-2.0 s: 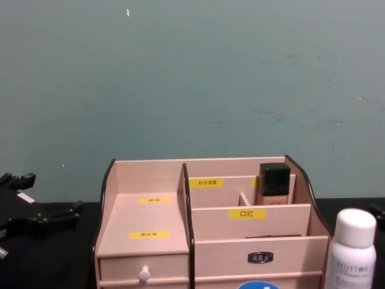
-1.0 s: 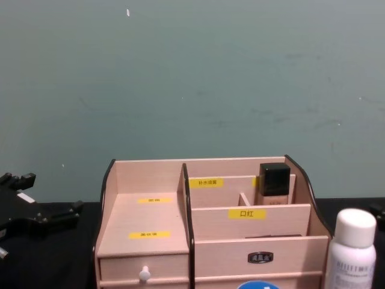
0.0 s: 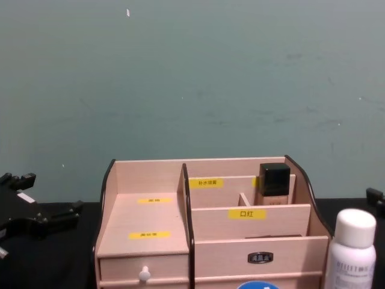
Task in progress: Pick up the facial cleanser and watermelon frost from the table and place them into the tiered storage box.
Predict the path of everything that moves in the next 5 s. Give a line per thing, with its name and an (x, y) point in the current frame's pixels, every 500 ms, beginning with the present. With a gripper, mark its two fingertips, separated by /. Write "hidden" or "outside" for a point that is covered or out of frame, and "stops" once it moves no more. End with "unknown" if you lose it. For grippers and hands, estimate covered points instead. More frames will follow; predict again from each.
white spray bottle: (350, 275) (350, 275) (350, 275) (350, 275) (350, 275) (350, 275) (350, 275) (350, 275) (351, 274) (352, 268) (347, 253)
robot's right gripper: (371, 196)/outside (372, 177)/outside (349, 196)/outside (355, 249)/outside (356, 282)/outside outside (327, 278)/(366, 255) (316, 273)/(354, 251) (316, 272)/(352, 250) (323, 267)/(345, 253) (323, 267)/(345, 254)

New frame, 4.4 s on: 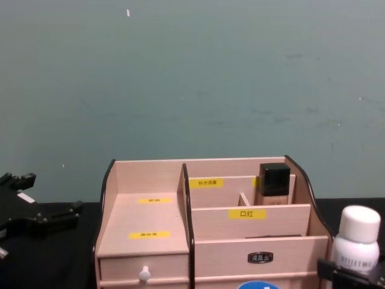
white spray bottle: (353, 272) (348, 256) (343, 241) (327, 218) (294, 187) (261, 155) (239, 142) (232, 145) (227, 148) (224, 155) (221, 161)
robot's right gripper: (322, 267)/(346, 253) (323, 267)/(345, 254) (320, 255)/(342, 243) (302, 201)/(323, 188) (263, 163)/(282, 150) (230, 141)/(248, 130) (213, 136)/(231, 126) (209, 142)/(226, 131) (204, 144)/(221, 133) (201, 148)/(218, 137) (199, 159)/(216, 148)

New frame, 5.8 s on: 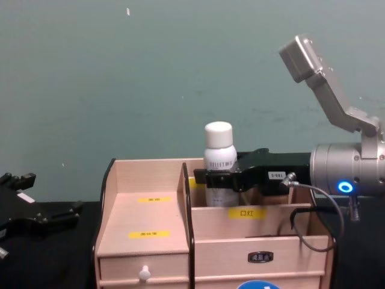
white spray bottle: (221, 176) (219, 179) (220, 180) (218, 185) (216, 186) (210, 187) stops
robot's right gripper: (199, 174)/(216, 162) (197, 179)/(214, 167) (198, 180)/(215, 168) (189, 175)/(217, 155) (185, 164)/(214, 143) (180, 149)/(212, 129) (194, 149)/(226, 127) (206, 155)/(240, 129) (231, 210)/(268, 180) outside/(293, 255) outside/(297, 279)

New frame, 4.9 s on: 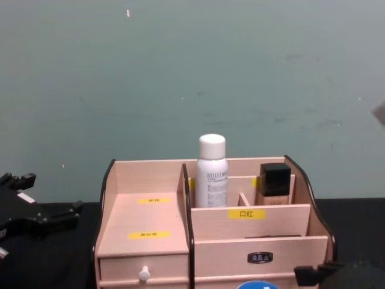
clear jar with blue lid: (258, 288) (258, 288) (258, 288) (258, 288) (258, 288) (258, 288) (258, 288) (257, 288) (251, 288) (245, 288) (221, 270)
robot's right gripper: outside/(299, 277) outside/(290, 281) outside/(284, 277) outside/(276, 280) outside/(274, 285) outside/(275, 285) outside/(276, 287) outside/(272, 288) outside outside/(265, 288) (203, 263)/(229, 239)

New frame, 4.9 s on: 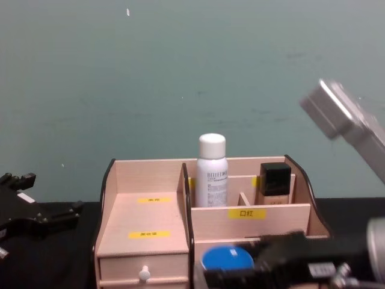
clear jar with blue lid: (229, 282) (186, 224) (162, 210) (160, 199) (152, 196) (150, 200) (149, 206) stops
robot's right gripper: (211, 277)/(238, 252) (164, 214)/(191, 192) (141, 199)/(168, 179) (140, 189)/(166, 170) (132, 186)/(158, 168) (131, 190)/(157, 173) (131, 197)/(157, 180) (131, 197)/(158, 180) (127, 199)/(162, 175) (125, 170)/(163, 145) (167, 134)/(209, 108)

